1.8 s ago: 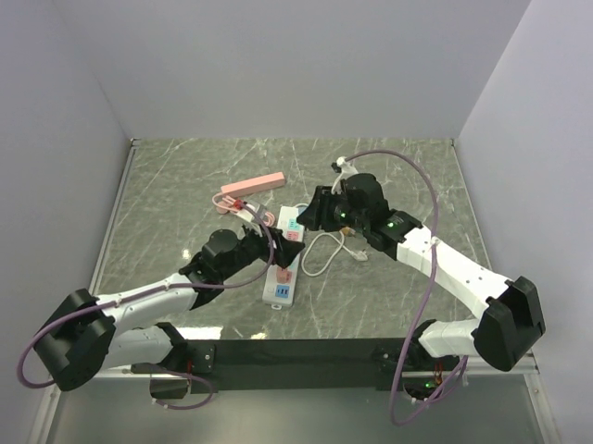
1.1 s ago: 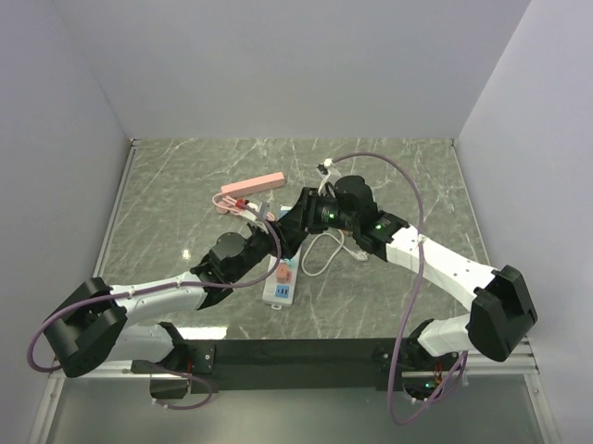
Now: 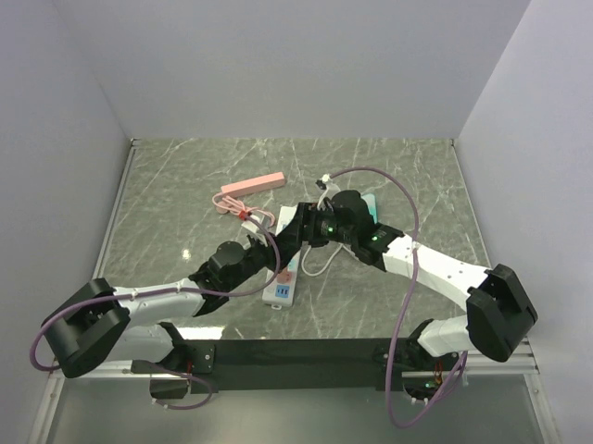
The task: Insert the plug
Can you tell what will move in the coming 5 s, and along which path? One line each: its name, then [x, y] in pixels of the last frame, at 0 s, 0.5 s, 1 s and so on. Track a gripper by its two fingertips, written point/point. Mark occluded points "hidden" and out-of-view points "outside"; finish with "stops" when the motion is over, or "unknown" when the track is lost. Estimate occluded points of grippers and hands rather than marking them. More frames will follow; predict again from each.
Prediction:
blue plug: hidden [296, 251] [296, 253] [299, 255] [300, 258] [301, 255] [310, 241] [318, 221] [309, 224] hidden hidden
robot's left gripper: [295, 242]/[299, 244] [303, 256]/[306, 259] [305, 263]/[307, 267] [306, 266]/[308, 270] [307, 271]/[308, 275] [306, 268]/[310, 281] [294, 254]/[307, 273] [263, 248]/[286, 257] [257, 262]/[280, 267] stops
robot's right gripper: [277, 237]/[294, 236] [290, 244]/[302, 239] [298, 250]/[307, 239] [303, 262]/[306, 252] [302, 261]/[304, 254] [300, 262]/[302, 255] [313, 242]/[318, 237] [317, 222]/[325, 220] [301, 231]/[311, 230] [292, 225]/[301, 225] [289, 228]/[298, 228]

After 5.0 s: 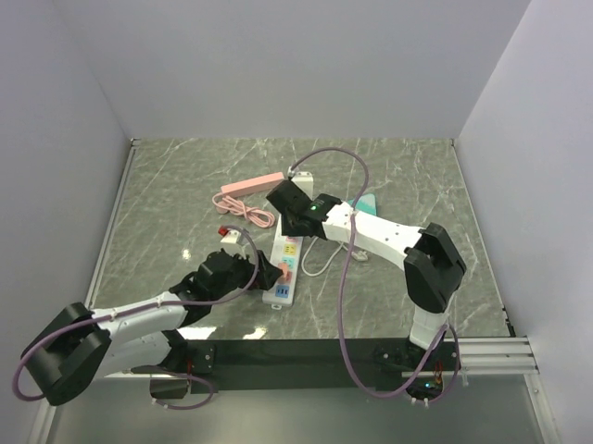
white power strip: [285, 256] [285, 256] [286, 256] [293, 259] [305, 262] stops
salmon plug: [284, 274] [284, 274] [285, 274] [298, 274] [313, 277] stops
robot's left gripper: [258, 267]/[281, 270] [256, 267]/[279, 269] [265, 276]/[286, 279] [284, 284]/[300, 290] [286, 266]/[304, 276] [240, 248]/[263, 249] [240, 253]/[262, 253] stops
robot's right gripper: [289, 228]/[298, 228] [284, 240]/[293, 240] [289, 245]/[298, 245] [300, 249]/[309, 249] [308, 243]/[317, 243] [303, 243]/[312, 242] [298, 248]/[307, 247] stops

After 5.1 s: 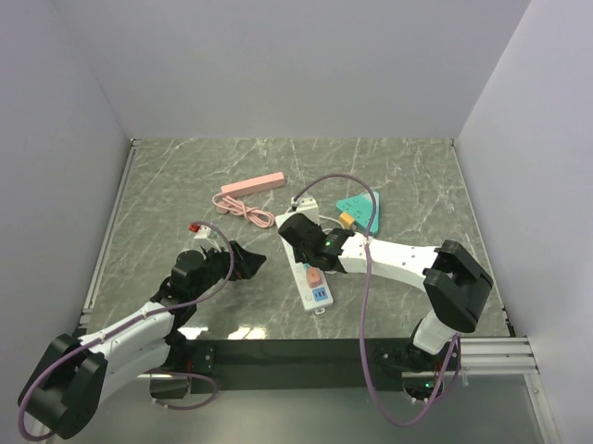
robot's right gripper: [300, 250]/[309, 248] [301, 251]/[310, 248] [302, 251]/[311, 248] [300, 251]/[309, 249] [299, 252]/[308, 250] [299, 256]/[308, 253] [299, 255]/[307, 253] [294, 253]/[302, 251] [294, 254]/[303, 251] [292, 244]/[321, 236] [331, 215]/[360, 212]

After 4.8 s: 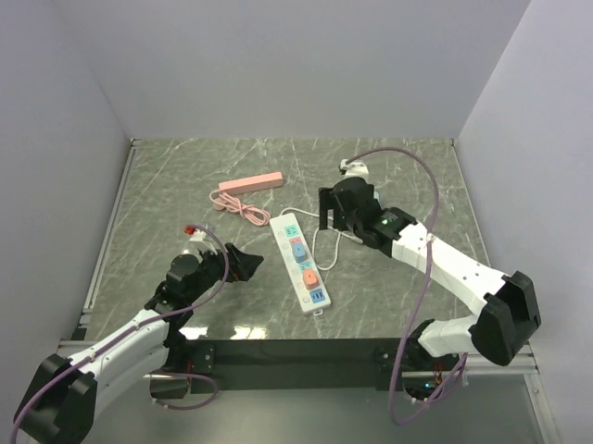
robot's right gripper: [322, 216]/[351, 213] [345, 212]/[367, 208] [340, 208]/[359, 203] [357, 218]/[377, 213] [348, 215]/[367, 209] [339, 216]/[357, 210] [354, 211]/[375, 205] [356, 213]/[376, 207] [342, 220]/[360, 212] [339, 223]/[348, 218] [342, 222]/[346, 220]

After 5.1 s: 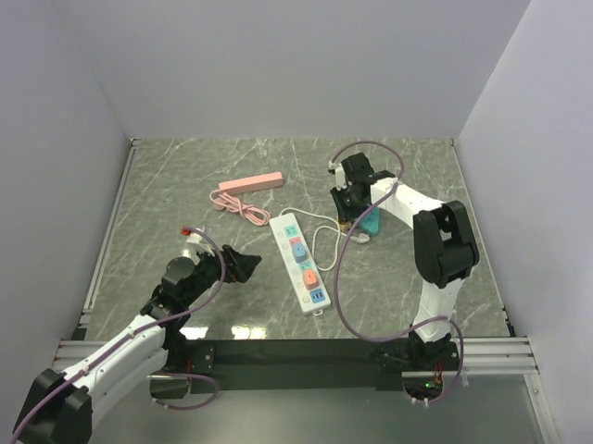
yellow plug: [346, 224] [354, 217] [337, 208] [301, 218] [290, 222] [286, 223] [288, 227] [291, 233] [292, 243] [295, 249] [298, 251]
robot's left gripper: [238, 253]/[259, 256] [239, 251]/[260, 255] [269, 237]/[289, 245] [281, 224]/[300, 236] [285, 224]/[305, 236] [292, 226]/[302, 231] [293, 230]/[303, 236] [295, 236]/[305, 245] [296, 242]/[304, 253] [299, 248]/[307, 260] [300, 248]/[307, 261]
robot's right gripper: [342, 222]/[346, 220] [354, 212]/[361, 211] [324, 205]/[330, 203] [301, 219]/[306, 217] [289, 226]/[294, 225] [287, 224]/[292, 223] [286, 228]/[295, 225] [290, 231]/[304, 227] [288, 237]/[302, 231] [290, 248]/[303, 242] [293, 246]/[301, 242]

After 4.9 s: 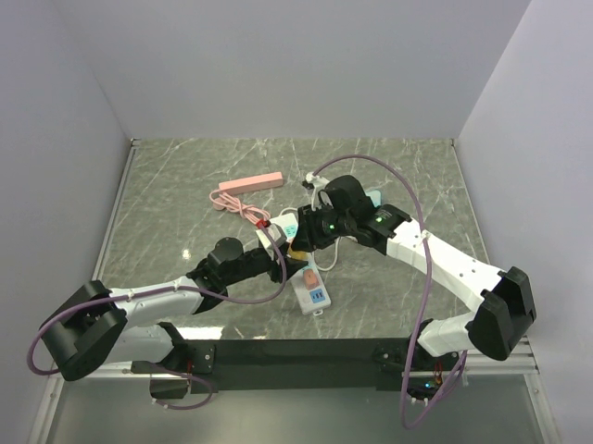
yellow plug: [297, 252] [301, 251] [318, 233] [301, 235] [287, 218] [291, 215] [292, 217] [300, 212] [338, 207] [373, 213] [389, 209]
robot's left gripper: [300, 249]/[307, 261] [296, 244]/[308, 262] [279, 243]/[297, 263] [238, 231]/[261, 238] [235, 233]/[257, 238] [233, 236]/[255, 239] [233, 236]/[255, 238] [227, 233]/[249, 235] [230, 223]/[252, 224] [235, 219]/[256, 222] [236, 218]/[257, 221]
robot's right gripper: [293, 246]/[301, 242] [296, 243]/[304, 240] [315, 226]/[323, 223] [295, 229]/[303, 226] [281, 207]/[289, 204] [287, 208]/[296, 206] [288, 214]/[296, 212] [284, 209]/[292, 207] [337, 192]/[346, 191] [370, 207]/[379, 206] [386, 202]/[395, 202]

